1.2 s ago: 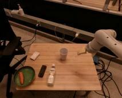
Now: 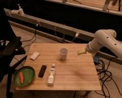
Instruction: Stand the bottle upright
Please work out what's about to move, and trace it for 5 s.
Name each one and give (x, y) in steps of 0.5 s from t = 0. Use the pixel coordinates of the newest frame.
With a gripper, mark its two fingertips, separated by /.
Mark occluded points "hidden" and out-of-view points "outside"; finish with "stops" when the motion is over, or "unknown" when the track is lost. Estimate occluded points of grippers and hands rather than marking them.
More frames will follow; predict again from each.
robot's right gripper: (80, 55)/(92, 56) (80, 55)/(92, 56) (81, 56)/(90, 56) (82, 56)/(88, 56) (82, 57)/(89, 57) (81, 56)/(88, 57) (80, 56)/(92, 56) (68, 56)/(80, 56) (62, 57)/(69, 57) (64, 57)/(71, 57) (60, 57)/(69, 57)

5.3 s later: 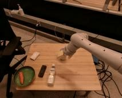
robot's right gripper: (58, 58)/(69, 58) (55, 63)/(66, 63) (54, 66)/(61, 66) (54, 68)/(60, 67) (53, 67)/(60, 67) (50, 66)/(61, 65) (49, 65)/(60, 63) (49, 67)/(57, 66) (50, 67)/(56, 66) stops

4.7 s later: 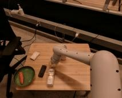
clear plastic bottle: (51, 77) (52, 73) (53, 69) (55, 65) (55, 62) (55, 64) (55, 54) (57, 55) (56, 54) (56, 54) (55, 54)
robot's right gripper: (50, 67)/(56, 66) (52, 67)/(55, 66) (53, 64)/(54, 64) (56, 55)/(56, 55) (54, 52)/(59, 52) (55, 53)/(59, 53) (57, 44)/(57, 44) (55, 45)/(60, 44) (56, 44)/(57, 44) (55, 45)/(56, 45) (55, 45)/(56, 44)

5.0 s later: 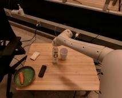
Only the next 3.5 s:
clear plastic bottle: (55, 54) (56, 53) (56, 53) (56, 52) (56, 52) (56, 51) (57, 50) (57, 50)
robot's right gripper: (55, 45)/(56, 44) (53, 44)/(58, 43) (53, 44)/(58, 42) (55, 44)/(56, 43) (55, 41)/(55, 41) (53, 42)/(57, 41) (54, 43)/(58, 41) (54, 42)/(58, 41)

